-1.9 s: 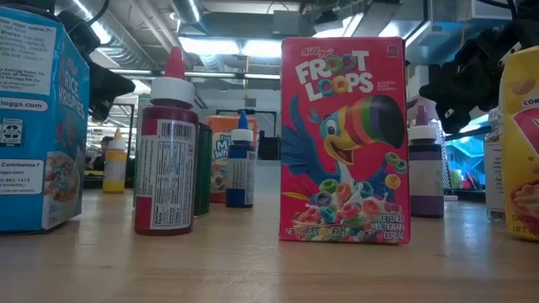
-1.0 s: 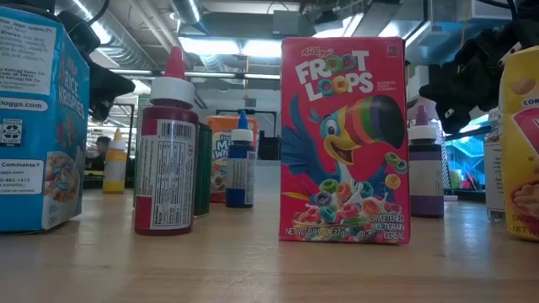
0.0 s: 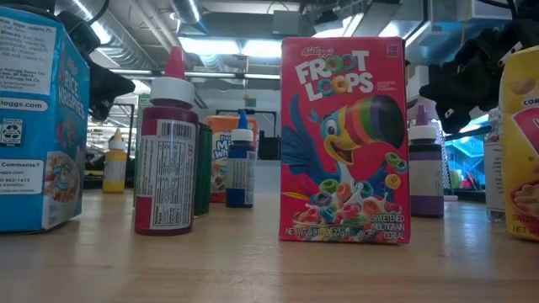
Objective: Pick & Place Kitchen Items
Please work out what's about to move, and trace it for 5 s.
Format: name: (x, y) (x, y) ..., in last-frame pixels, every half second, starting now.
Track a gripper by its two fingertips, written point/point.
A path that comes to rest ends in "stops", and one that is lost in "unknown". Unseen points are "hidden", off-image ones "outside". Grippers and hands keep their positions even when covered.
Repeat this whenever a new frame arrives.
robot's left gripper: (133, 90)/(132, 90) (133, 90)/(132, 89) (133, 90)/(132, 90) (133, 90)/(132, 90) (133, 90)/(132, 89) (134, 86)/(134, 85) (145, 39)/(144, 35) outside outside outside (107, 43)/(107, 37)
robot's right gripper: (419, 92)/(419, 92) (419, 92)/(419, 92) (419, 92)/(419, 92) (422, 61)/(421, 62) outside outside outside outside outside outside outside

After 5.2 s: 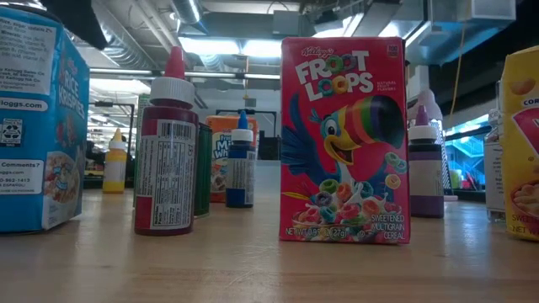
robot's left gripper: (103, 54)/(106, 50) (93, 102)/(96, 102) (111, 105)/(116, 105) (112, 105)/(118, 105) (109, 116)/(130, 112) (113, 137)/(137, 134) (109, 142)/(133, 141) (106, 148)/(129, 150) (102, 151)/(125, 153) (107, 153)/(130, 154) (103, 162)/(126, 163)

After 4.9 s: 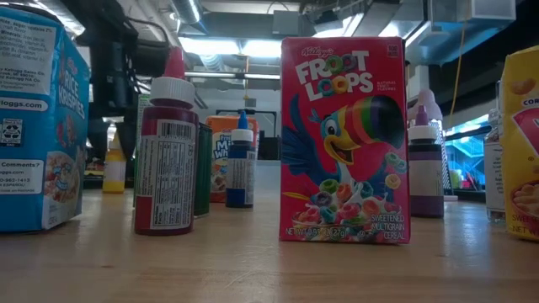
robot's left gripper: (104, 160)/(127, 161) (110, 164)/(132, 166) (113, 165)/(127, 165) (110, 164)/(122, 164) (153, 104)/(163, 102) (182, 104)/(190, 103) (183, 130)/(190, 130) (177, 140)/(184, 141) (177, 151)/(186, 151) (190, 148)/(198, 146) (182, 163)/(191, 162)

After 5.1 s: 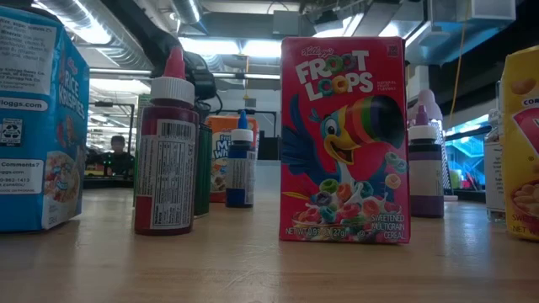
robot's left gripper: (182, 163)/(190, 163) (178, 163)/(186, 164) (176, 163)/(185, 164) (176, 164)/(187, 164) (177, 153)/(190, 154) (166, 139)/(178, 139) (172, 87)/(185, 82) (161, 29)/(173, 16) (161, 14)/outside (160, 7)/outside (160, 8)/outside

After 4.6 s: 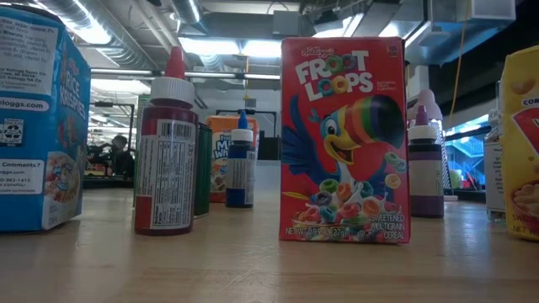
yellow Corn Pops cereal box: (523, 143) (523, 143) (523, 143) (523, 143) (523, 143) (523, 143) (523, 143) (523, 143) (523, 143) (523, 142) (523, 113)
robot's left gripper: (161, 7)/outside (157, 6)/outside outside outside outside outside outside outside outside outside outside

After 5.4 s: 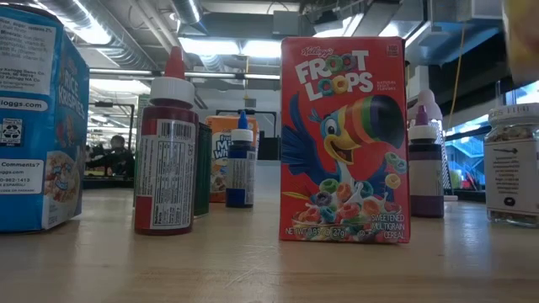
yellow Corn Pops cereal box: (524, 35) (369, 18) hidden hidden hidden hidden hidden hidden hidden hidden hidden
robot's left gripper: outside outside outside outside (148, 3)/outside (153, 2)/outside (155, 2)/outside (155, 2)/outside (157, 4)/outside (158, 2)/outside outside
robot's right gripper: outside outside (353, 67)/(354, 69) (346, 115)/(346, 116) (332, 143)/(332, 143) (327, 146)/(327, 146) (329, 156)/(328, 156) (328, 156)/(327, 156) (332, 141)/(331, 142) (341, 39)/(333, 60) outside/(357, 10)

